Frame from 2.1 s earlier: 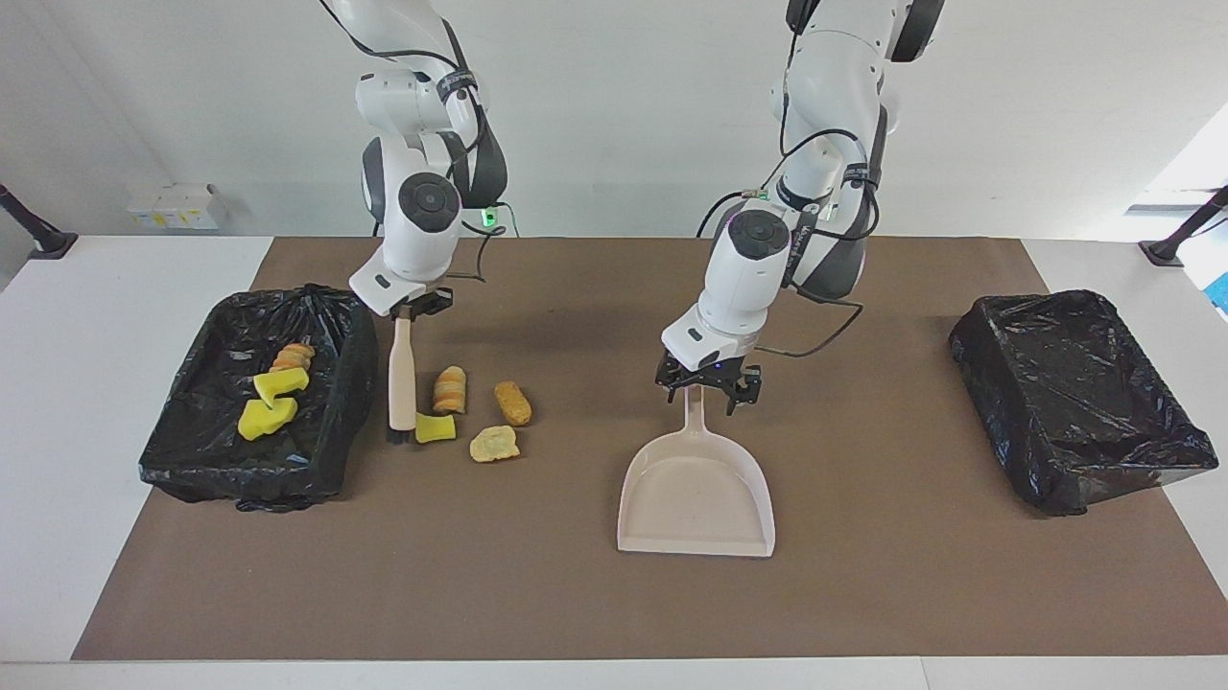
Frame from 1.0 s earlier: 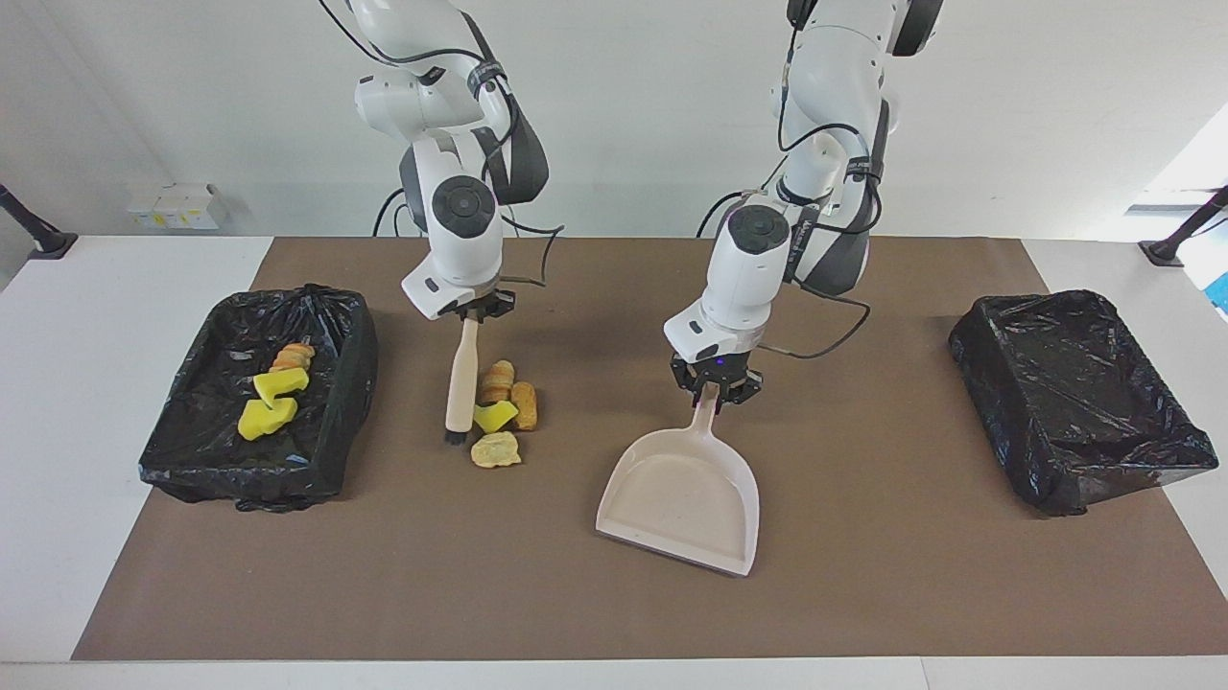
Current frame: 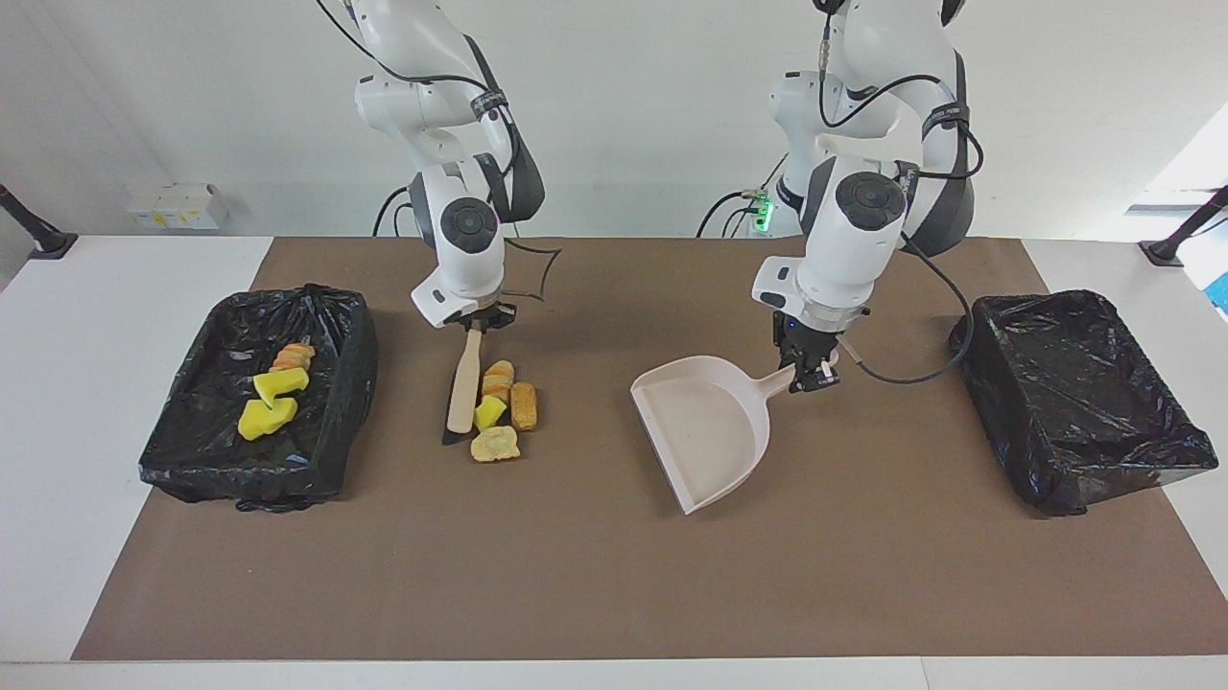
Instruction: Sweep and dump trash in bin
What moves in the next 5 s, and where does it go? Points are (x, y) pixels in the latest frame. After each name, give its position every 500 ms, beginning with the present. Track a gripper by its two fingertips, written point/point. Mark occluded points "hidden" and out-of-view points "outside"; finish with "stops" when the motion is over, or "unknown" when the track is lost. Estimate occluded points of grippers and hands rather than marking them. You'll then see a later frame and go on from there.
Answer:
beige hand brush: (464, 380) (512, 377) (559, 368) (586, 350) (548, 347) (445, 393) (450, 401) (575, 361) (583, 328) (539, 280) (591, 278)
beige dustpan: (706, 426) (683, 410) (664, 406) (658, 406) (651, 407) (652, 414) (652, 414) (642, 406) (655, 404) (687, 404) (768, 375)
striped croissant piece: (497, 381) (539, 383) (585, 376) (607, 376) (622, 378) (619, 383) (618, 383) (627, 377) (643, 373) (672, 368) (741, 337)
yellow sponge piece: (489, 412) (529, 414) (564, 416) (608, 408) (673, 404) (675, 406) (675, 405) (666, 397) (681, 395) (716, 395) (795, 364)
orange-brown bread roll: (524, 404) (555, 413) (589, 420) (617, 426) (636, 434) (637, 427) (637, 427) (653, 427) (674, 429) (710, 431) (791, 404)
pale bread chunk: (495, 445) (505, 456) (507, 450) (507, 450) (507, 450) (507, 450) (507, 450) (604, 421) (643, 413) (676, 412) (752, 383)
robot's left gripper: (787, 373)/(797, 389) (760, 372)/(767, 389) (744, 373)/(750, 389) (739, 380)/(743, 396) (735, 384)/(738, 400) (733, 380)/(740, 395) (734, 367)/(741, 382) (724, 372)/(730, 387) (733, 386)/(738, 401) (783, 376)/(789, 392) (865, 344)/(874, 361)
robot's right gripper: (472, 329)/(485, 331) (525, 331)/(538, 333) (571, 317)/(584, 319) (614, 290)/(627, 290) (535, 279)/(550, 279) (424, 346)/(440, 344) (501, 346)/(515, 342) (581, 311)/(594, 307) (550, 246)/(565, 243) (525, 221)/(540, 219) (583, 228)/(597, 227)

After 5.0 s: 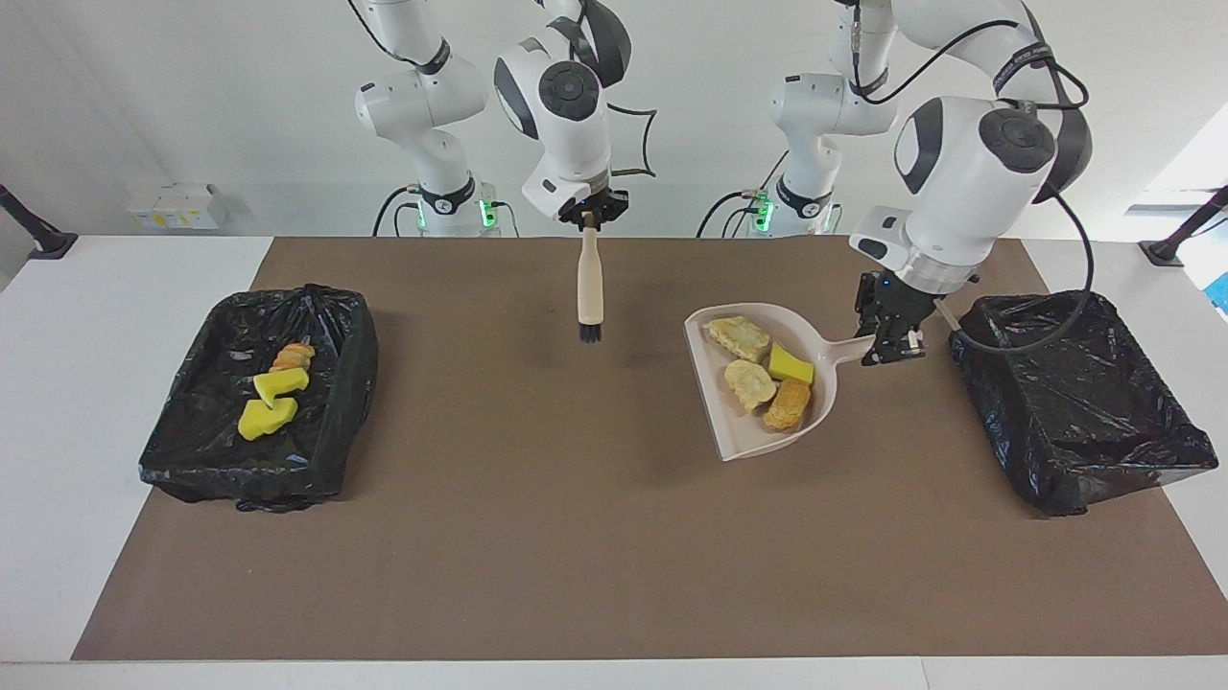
beige hand brush: (589, 278) (646, 281) (658, 293) stops
beige dustpan: (764, 376) (887, 360) (1009, 331) (1083, 327) (1115, 342) (1157, 335) (1144, 337) (1098, 350) (963, 397) (844, 452) (734, 477)
striped croissant piece: (737, 337) (860, 321) (979, 298) (1044, 299) (1066, 320) (1045, 373) (1036, 387) (1036, 387) hidden (1036, 387) (1036, 387)
yellow sponge piece: (791, 364) (914, 352) (1035, 325) (1103, 320) (1127, 335) (1118, 354) hidden hidden (1124, 376) stops
orange-brown bread roll: (787, 404) (912, 390) (1036, 361) (1105, 358) (1129, 378) (1099, 407) (1088, 414) stops
pale bread chunk: (748, 383) (872, 367) (995, 340) (1062, 341) (1082, 365) (1064, 356) stops
robot's left gripper: (862, 345)/(870, 362) (996, 335)/(1006, 353) (1125, 300)/(1136, 316) (1218, 298)/outside outside outside outside (1141, 291)/(1158, 307) (984, 335)/(1004, 347) (849, 378)/(870, 385) (712, 384)/(731, 389)
robot's right gripper: (582, 228)/(596, 227) (638, 235)/(651, 234) (647, 247)/(659, 246) (652, 262)/(665, 261) (644, 263)/(665, 262) (638, 263)/(674, 261) (604, 294)/(654, 293) (486, 331)/(544, 334) (406, 283)/(471, 287) (302, 234)/(373, 238) (253, 214)/(324, 218)

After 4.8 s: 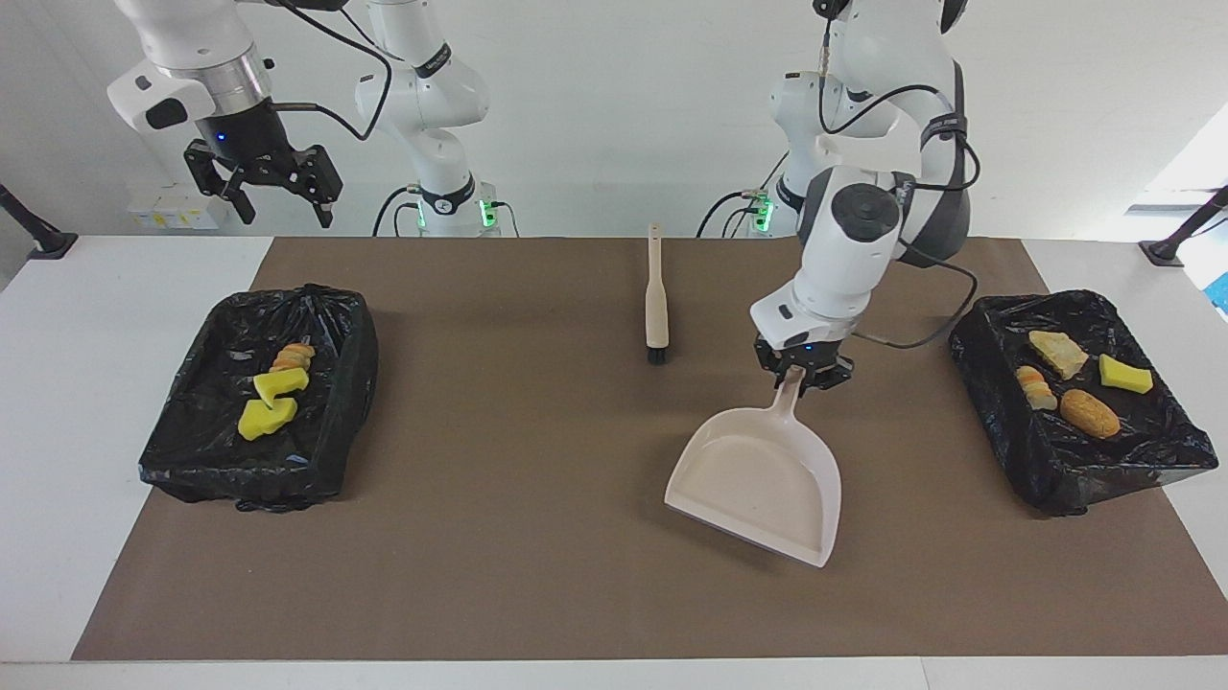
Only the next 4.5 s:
beige dustpan: (760, 477) (707, 477) (650, 473) stops
robot's left gripper: (774, 386)/(794, 393) (670, 382)/(689, 385) (655, 390)/(678, 391) (718, 391)/(775, 387) (852, 346)/(916, 346) (965, 297)/(1033, 299) (959, 269)/(1027, 270) stops
robot's right gripper: (252, 218)/(324, 222) (256, 216)/(326, 219) (272, 215)/(341, 216) stops

